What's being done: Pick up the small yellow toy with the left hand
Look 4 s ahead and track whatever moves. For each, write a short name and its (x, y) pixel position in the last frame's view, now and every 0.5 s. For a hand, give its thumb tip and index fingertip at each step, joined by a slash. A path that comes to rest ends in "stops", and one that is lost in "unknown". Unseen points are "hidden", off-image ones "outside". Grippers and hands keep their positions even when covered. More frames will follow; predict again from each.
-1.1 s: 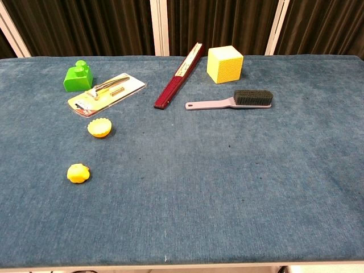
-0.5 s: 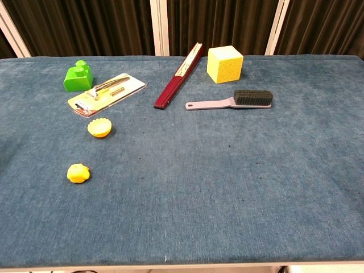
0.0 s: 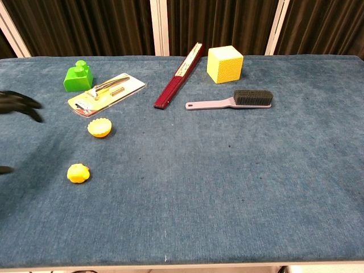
small yellow toy chick: (78, 173) (78, 173) (80, 169) (87, 144) (96, 118) (99, 120) (100, 124) stops
left robot hand: (13, 169)/(42, 121) (62, 176)/(82, 142) (74, 177)/(86, 155) (81, 153)/(89, 135) (91, 125)/(98, 109) (94, 125)/(102, 109) (75, 115)/(86, 94) (48, 97)/(59, 70) outside

